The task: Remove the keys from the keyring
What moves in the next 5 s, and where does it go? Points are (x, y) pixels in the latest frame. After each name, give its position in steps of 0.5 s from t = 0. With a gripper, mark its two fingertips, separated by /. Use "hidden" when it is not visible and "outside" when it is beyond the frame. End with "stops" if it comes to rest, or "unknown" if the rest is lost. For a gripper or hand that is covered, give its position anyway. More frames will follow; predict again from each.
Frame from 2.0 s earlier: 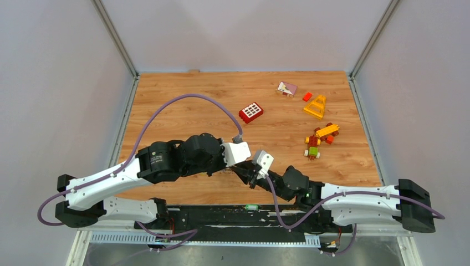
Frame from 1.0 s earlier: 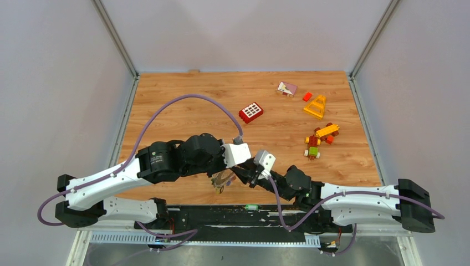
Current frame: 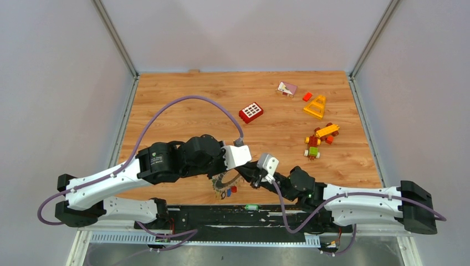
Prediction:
large keyring with keys: (227, 181) (231, 182) (233, 184) (235, 183) (237, 182) (237, 186) (236, 197) (238, 200) (246, 192) (238, 189) (224, 188)
robot's left gripper: (228, 159)/(228, 159) (230, 159)/(230, 159) (232, 162)/(232, 162) (233, 165)/(233, 165) (235, 168)/(235, 168) (236, 175)/(236, 175) (236, 186)/(236, 186) (237, 188)/(237, 188) (239, 180)/(239, 180) (235, 174)/(235, 174) (229, 170)/(229, 170)
robot's right gripper: (231, 165)/(231, 164) (235, 166)/(235, 165) (237, 169)/(237, 168) (237, 172)/(238, 171) (238, 174)/(239, 173) (238, 182)/(238, 181) (237, 189)/(238, 188) (240, 193)/(240, 192) (247, 188)/(247, 187) (248, 187)/(248, 183) (243, 190)/(244, 179)

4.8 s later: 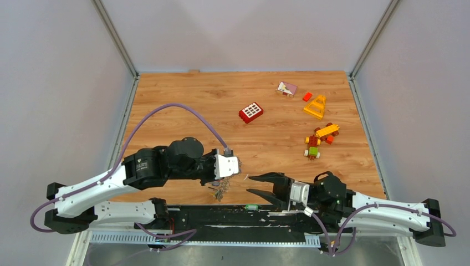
large keyring with keys: (220, 186) (231, 192) (233, 191) (235, 188) (234, 187) (234, 186) (234, 186) (234, 188) (240, 184) stops
robot's right gripper: (246, 190)/(248, 179) (235, 183)/(236, 175) (233, 178)/(236, 170) (232, 175)/(234, 169) (231, 174)/(232, 171) (231, 173)/(232, 172) (233, 172)/(233, 171) (236, 171)/(236, 170) (237, 172)/(238, 171) stops

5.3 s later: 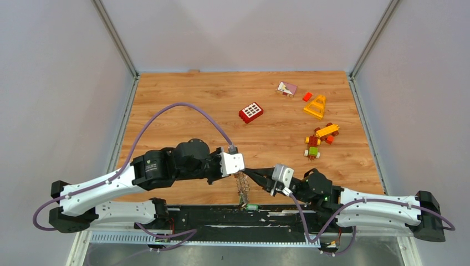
large keyring with keys: (242, 186) (239, 185) (243, 179) (245, 180) (249, 176) (253, 174) (254, 176) (253, 178) (252, 179) (251, 181) (257, 178)
robot's left gripper: (234, 168)/(234, 168) (237, 168)/(237, 168) (240, 172)/(240, 172) (237, 175)/(237, 175) (227, 162)/(227, 162) (214, 156)/(223, 163) (223, 152)/(231, 163) (236, 167)/(237, 174) (237, 177)/(237, 183) (237, 177)/(238, 183) (239, 182)/(239, 187)
robot's right gripper: (241, 170)/(241, 169) (241, 169)/(241, 168) (241, 168)/(242, 167) (247, 163)/(247, 162) (251, 160)/(251, 159) (252, 159)/(253, 158) (255, 161)/(256, 160) (254, 165)/(254, 164) (254, 167)/(255, 166) (254, 169)/(255, 167) (258, 164)/(259, 163)

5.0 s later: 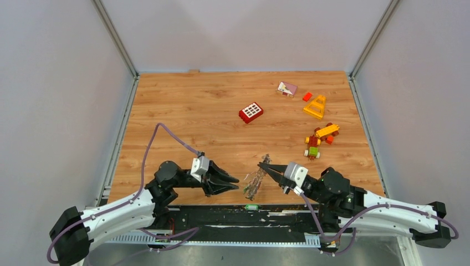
robot's left gripper: (239, 182)/(238, 186) (245, 187)/(244, 200) (247, 181)/(248, 198) (250, 177)/(253, 194) (254, 181)/(255, 190) (254, 187)/(255, 189) (252, 188)/(252, 188) (252, 188)/(252, 190) (256, 188)/(256, 192) (256, 190)/(256, 192) (256, 186)/(257, 197)

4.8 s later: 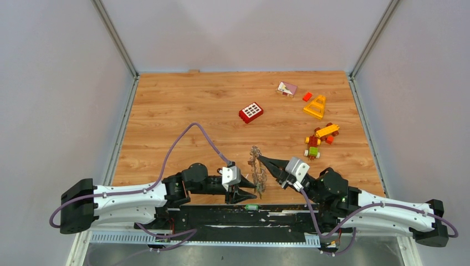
large keyring with keys: (257, 171) (258, 172) (258, 171) (258, 171) (258, 172) (259, 171) (256, 173) (247, 176) (248, 175) (248, 174) (249, 171)
robot's left gripper: (256, 187)/(257, 196) (256, 184)/(257, 198) (257, 187)/(258, 195) (257, 190)/(257, 193) (258, 191)/(258, 191) (254, 186)/(254, 186) (240, 174)/(240, 174) (235, 165)/(235, 165) (236, 165)/(236, 165) (238, 157)/(238, 157) (238, 155)/(238, 155)
robot's right gripper: (258, 158)/(258, 157) (258, 158)/(258, 157) (257, 158)/(257, 157) (257, 158)/(258, 157) (257, 158)/(258, 157) (260, 157)/(261, 156) (259, 159)/(260, 158) (260, 160)/(261, 159) (266, 160)/(270, 154) (255, 178)/(257, 173) (240, 183)/(240, 180)

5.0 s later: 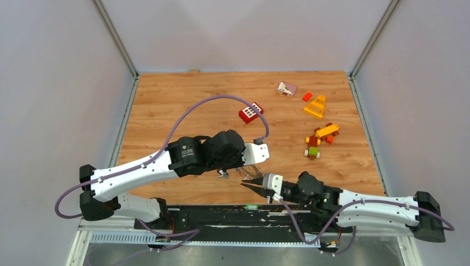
large keyring with keys: (249, 170) (242, 172) (240, 172) (240, 173) (242, 175) (245, 174) (246, 174) (242, 175) stops
robot's right gripper: (241, 184)/(241, 181) (234, 172)/(235, 171) (237, 166)/(238, 165) (248, 161)/(249, 160) (257, 158)/(259, 156) (252, 169)/(255, 164) (247, 168)/(250, 162) (248, 163)/(250, 161) (246, 162)/(248, 159) (244, 161)/(246, 158) (243, 159)/(246, 155)

